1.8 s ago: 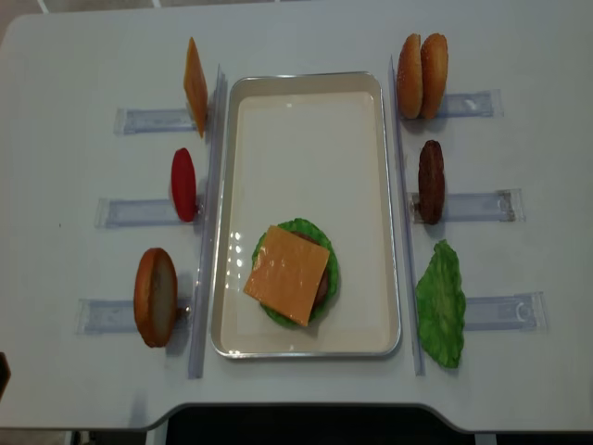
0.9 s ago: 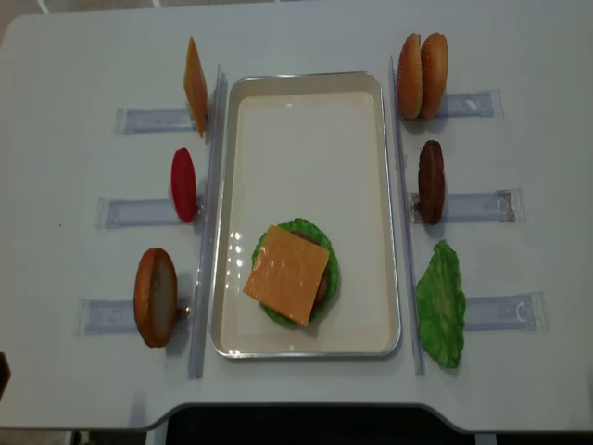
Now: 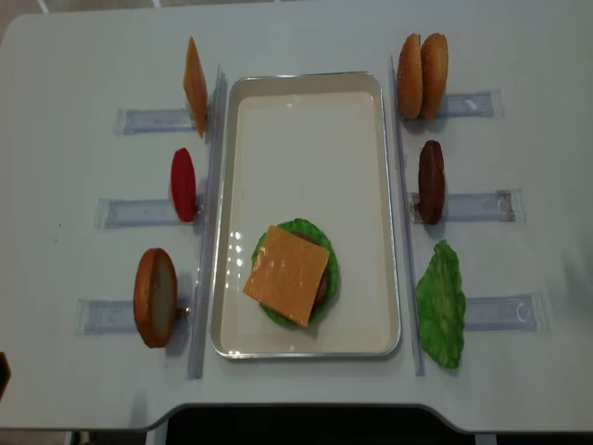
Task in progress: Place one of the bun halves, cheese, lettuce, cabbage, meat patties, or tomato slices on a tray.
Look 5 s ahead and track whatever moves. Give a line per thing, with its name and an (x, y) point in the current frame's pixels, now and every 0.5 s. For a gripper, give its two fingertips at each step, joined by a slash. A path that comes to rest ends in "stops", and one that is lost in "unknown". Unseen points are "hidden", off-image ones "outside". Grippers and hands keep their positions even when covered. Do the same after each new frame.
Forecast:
right black gripper: outside outside outside outside outside (442, 4)/(479, 2) (425, 15)/(464, 10) (409, 25)/(448, 19) (397, 38)/(437, 30) (393, 49)/(432, 40) (390, 51)/(429, 43)

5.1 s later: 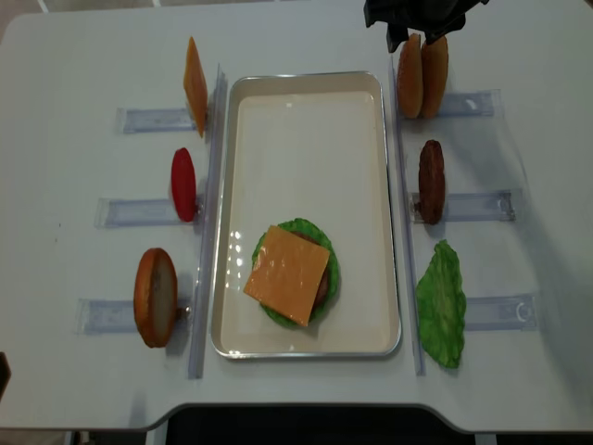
sesame top bun: (410, 76) (410, 76) (410, 76) (410, 76) (411, 77) (413, 73) (419, 60) (423, 23) (413, 2) (396, 16) (366, 61)
right black gripper: (390, 52)/(429, 44) (391, 58)/(429, 49) (390, 64)/(428, 54) (398, 62)/(426, 56) (403, 64)/(425, 58) (409, 59)/(426, 54) (415, 42)/(432, 37) outside outside outside (363, 34)/(383, 32)

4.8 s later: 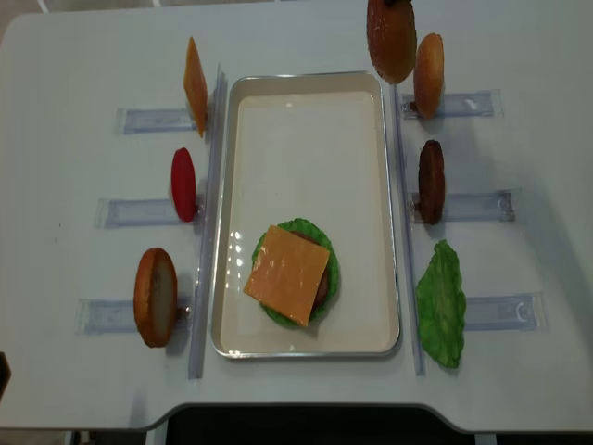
sesame top bun: (391, 32) (339, 93) (286, 153) (222, 192) (231, 214) (244, 237) (258, 248) (273, 250) (280, 255) (284, 252) (286, 248)
right black gripper: (388, 5)/(409, 1) (336, 67)/(355, 66) (283, 129)/(301, 132) (219, 170)/(238, 176) (233, 193)/(249, 199) (250, 217)/(264, 222) (266, 227)/(279, 233) (281, 228)/(293, 233) (289, 231)/(300, 237) (291, 229)/(302, 234) (294, 225)/(305, 231)

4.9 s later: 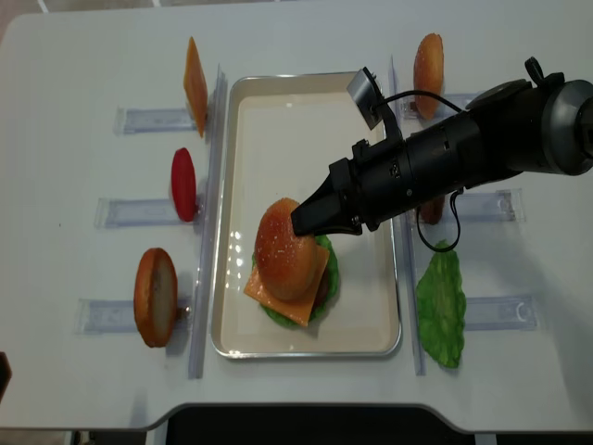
sesame top bun: (286, 248) (287, 251) (290, 255) (293, 254) (296, 259) stops
right black gripper: (294, 225)/(305, 231) (293, 225)/(309, 232) (292, 223)/(319, 232) (296, 220)/(324, 230) (312, 204)/(340, 210) (339, 175)/(368, 179) (397, 141)/(423, 141) (477, 131)/(500, 126) (559, 141)/(580, 127) (581, 185)/(591, 176) outside

